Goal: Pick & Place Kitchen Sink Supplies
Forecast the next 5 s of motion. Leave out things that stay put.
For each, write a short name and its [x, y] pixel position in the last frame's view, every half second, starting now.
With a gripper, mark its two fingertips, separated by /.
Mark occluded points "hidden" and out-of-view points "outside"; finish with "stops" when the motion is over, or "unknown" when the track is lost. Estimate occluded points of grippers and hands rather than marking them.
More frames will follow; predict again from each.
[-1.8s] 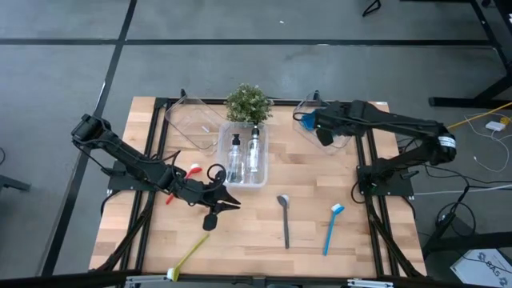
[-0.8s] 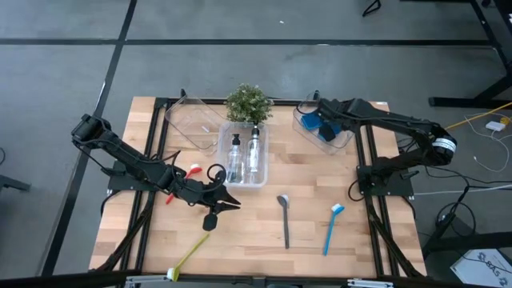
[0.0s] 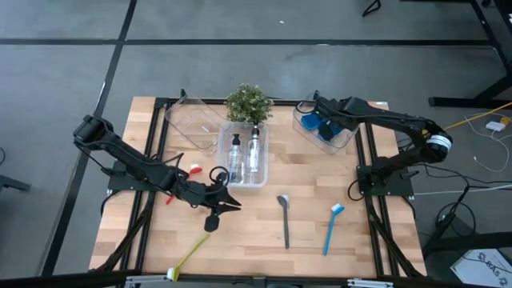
translucent bin with pump bottles: [243, 154] [243, 154] [243, 154] [243, 154] [243, 154] [243, 154] [246, 155] [251, 155] [269, 149] [285, 147] [289, 146]
robot's left gripper: [241, 206]/[241, 208] [242, 206]/[241, 209] [241, 207]/[241, 210] [242, 207]/[241, 210] [242, 207]/[241, 210] [232, 200]/[232, 202] [213, 186]/[213, 186] [228, 175]/[228, 175] [254, 165]/[254, 165] [270, 164]/[270, 164] [276, 165]/[276, 165]
robot's right gripper: [341, 120]/[342, 119] [339, 120]/[341, 119] [332, 126]/[338, 122] [318, 135]/[325, 129] [316, 135]/[324, 128] [303, 135]/[310, 128] [293, 164]/[297, 156] [292, 183]/[294, 174] [290, 188]/[292, 179] [287, 197]/[288, 188] [288, 203]/[288, 194]

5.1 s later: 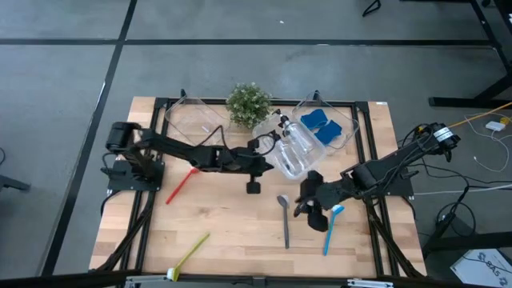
gray dish brush: [285, 219] [285, 219] [285, 219] [268, 215] [239, 208] [217, 202] stops
blue dish brush: [332, 227] [332, 227] [332, 227] [309, 219] [271, 206] [241, 195] stops
robot's left gripper: [274, 167]/[274, 167] [234, 181]/[234, 181] [220, 186]/[220, 186] [216, 182]/[216, 182] [217, 182]/[216, 183] [217, 183]/[217, 183] [218, 183]/[218, 183] [218, 181]/[218, 181] stops
robot's right gripper: [293, 209]/[293, 201] [339, 223]/[343, 217] [347, 227]/[349, 224] [321, 218]/[321, 218] [268, 204]/[268, 204] [245, 199]/[245, 199] [256, 206]/[256, 204] [289, 215]/[288, 213] [307, 214]/[306, 212] [322, 205]/[321, 203] [330, 196]/[329, 194]

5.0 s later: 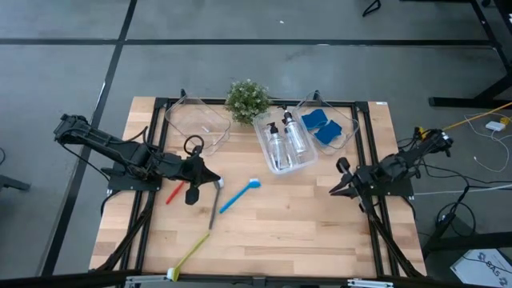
red dish brush: [184, 182] [184, 182] [184, 182] [184, 182] [184, 182] [184, 182] [184, 182] [184, 182] [186, 183] [192, 185] [198, 187]
robot's left gripper: [220, 178]/[220, 178] [220, 178]/[220, 178] [220, 177]/[220, 177] [220, 176]/[220, 177] [206, 177]/[206, 177] [186, 177]/[186, 178] [178, 177]/[182, 182] [178, 175]/[186, 183] [174, 183]/[182, 190] [177, 189]/[177, 190] [186, 194]/[186, 195]

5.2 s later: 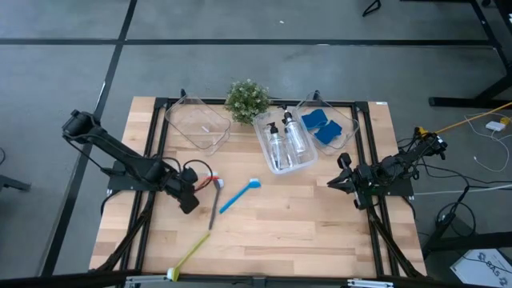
red dish brush: [201, 187] [216, 184] [221, 161] [220, 128] [212, 107] [208, 100] [207, 103] [206, 106] [207, 104] [206, 104] [200, 106]
robot's left gripper: [192, 196]/[192, 196] [211, 197]/[211, 197] [223, 175]/[223, 175] [225, 130]/[225, 130] [222, 112]/[223, 113] [216, 102]/[216, 102] [205, 114]/[206, 114] [211, 116]/[211, 116] [217, 116]/[218, 116] [188, 105]/[189, 106] [189, 114]/[190, 115]

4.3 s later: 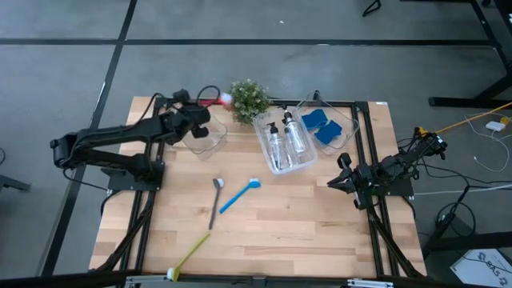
red dish brush: [208, 102] [202, 105] [197, 108] [192, 111] [194, 112] stops
robot's left gripper: [201, 103]/[201, 103] [186, 113]/[187, 113] [188, 116]/[189, 117] [188, 119]/[189, 120] [188, 121]/[190, 123] [191, 119]/[194, 121] [210, 115]/[213, 118] [223, 142]/[224, 146] [223, 185]/[223, 190] [222, 205]/[223, 209] [219, 213]/[221, 218]

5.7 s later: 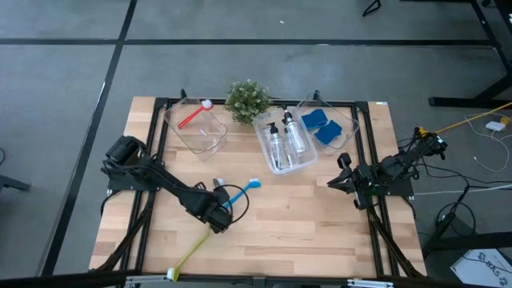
gray dish brush: [215, 202] [211, 199] [208, 198] [209, 195] [211, 183] [212, 162] [212, 142] [213, 132] [211, 129] [204, 124] [200, 121]
robot's left gripper: [214, 204]/[216, 208] [207, 201]/[210, 204] [206, 202]/[207, 203] [209, 200]/[209, 201] [214, 188]/[214, 188] [210, 163]/[210, 164] [209, 139]/[209, 140] [211, 131]/[211, 132] [215, 135]/[215, 136] [206, 131]/[206, 131] [200, 127]/[200, 127]

